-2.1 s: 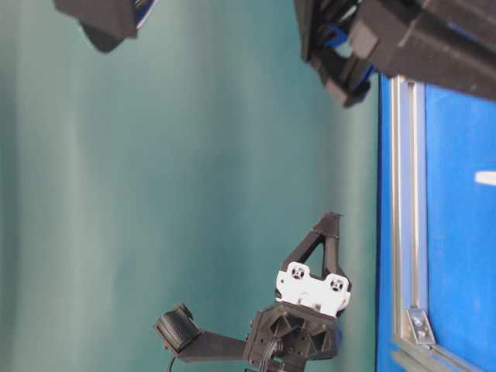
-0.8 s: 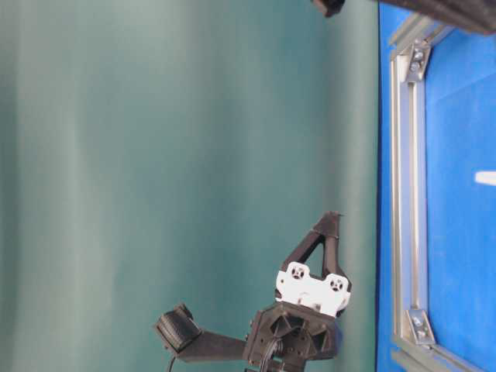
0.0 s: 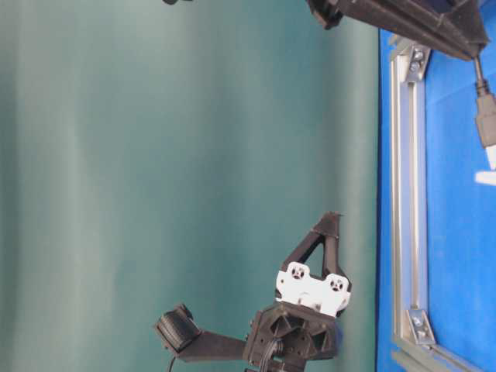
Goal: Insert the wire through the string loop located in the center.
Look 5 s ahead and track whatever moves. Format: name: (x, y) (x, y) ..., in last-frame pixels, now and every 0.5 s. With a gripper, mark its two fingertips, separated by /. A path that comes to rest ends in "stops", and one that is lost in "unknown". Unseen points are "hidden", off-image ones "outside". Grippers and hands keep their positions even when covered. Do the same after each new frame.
left gripper: (332, 212)/(336, 214) (332, 212)/(336, 214) (332, 212)/(336, 214) (332, 212)/(336, 214) (332, 212)/(336, 214) (332, 212)/(336, 214) (332, 212)/(336, 214) (332, 212)/(336, 214) (361, 206)/(366, 208) (399, 234)/(407, 238) (421, 248)/(437, 257)
right gripper: (473, 57)/(479, 52) (472, 57)/(478, 52) (472, 57)/(478, 52) (472, 57)/(478, 53) (471, 59)/(477, 54) (475, 73)/(480, 68) (494, 133)/(494, 130) (491, 177)/(494, 175) stops

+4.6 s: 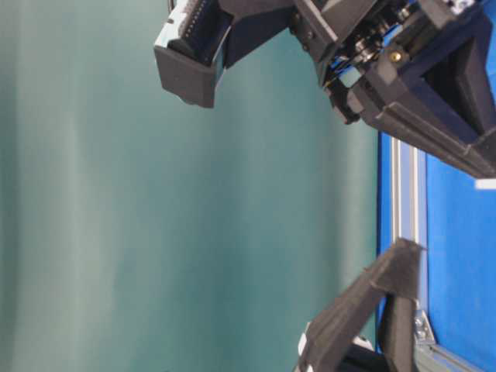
left gripper: (406, 241)/(415, 246) (424, 249)/(442, 259) (423, 246)/(469, 272) (458, 244)/(494, 265) (494, 240)/(494, 265) (494, 240)/(494, 265) (494, 241)/(494, 266) (494, 242)/(494, 267) (494, 239)/(494, 258) (494, 238)/(494, 249) (494, 240)/(494, 245)

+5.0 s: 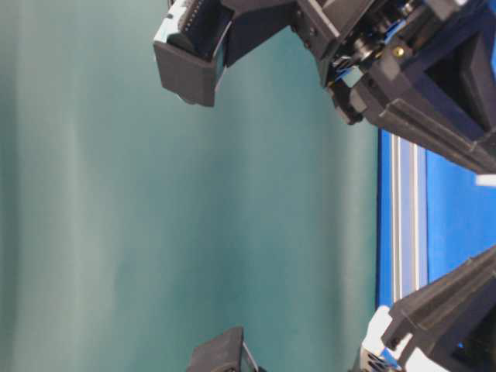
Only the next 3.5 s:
right gripper: (490, 174)/(494, 170) (471, 157)/(494, 135) (454, 141)/(494, 106) (449, 136)/(494, 101) (442, 135)/(489, 100) (408, 131)/(452, 95) (375, 126)/(416, 90) (347, 122)/(386, 86)

